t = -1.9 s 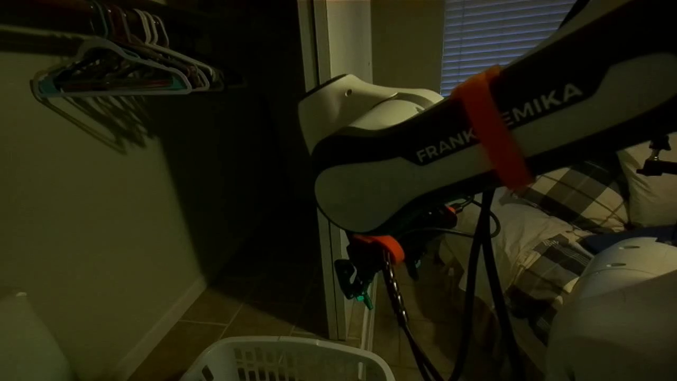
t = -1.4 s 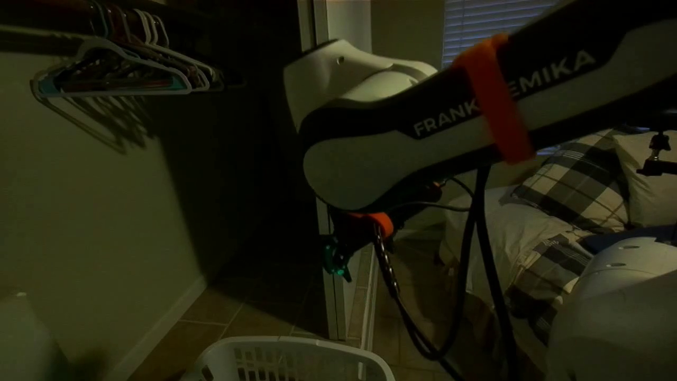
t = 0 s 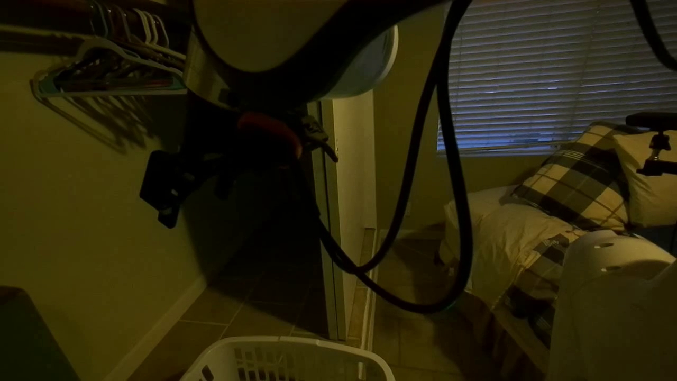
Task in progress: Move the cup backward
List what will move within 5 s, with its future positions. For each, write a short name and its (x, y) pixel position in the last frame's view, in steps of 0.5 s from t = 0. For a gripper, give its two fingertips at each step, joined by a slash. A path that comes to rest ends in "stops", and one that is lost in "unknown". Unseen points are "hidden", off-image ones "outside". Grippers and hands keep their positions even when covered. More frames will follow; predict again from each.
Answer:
gripper: (219, 198)/(170, 222) (148, 193)/(75, 218) (36, 207)/outside outside outside outside outside outside outside outside outside

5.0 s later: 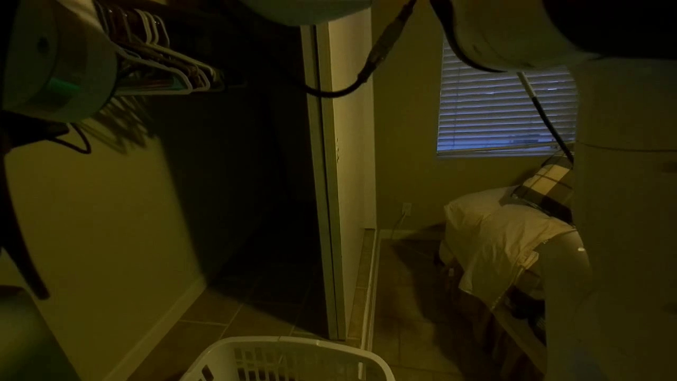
gripper: outside outside outside outside outside outside outside outside outside outside (15, 180)/outside

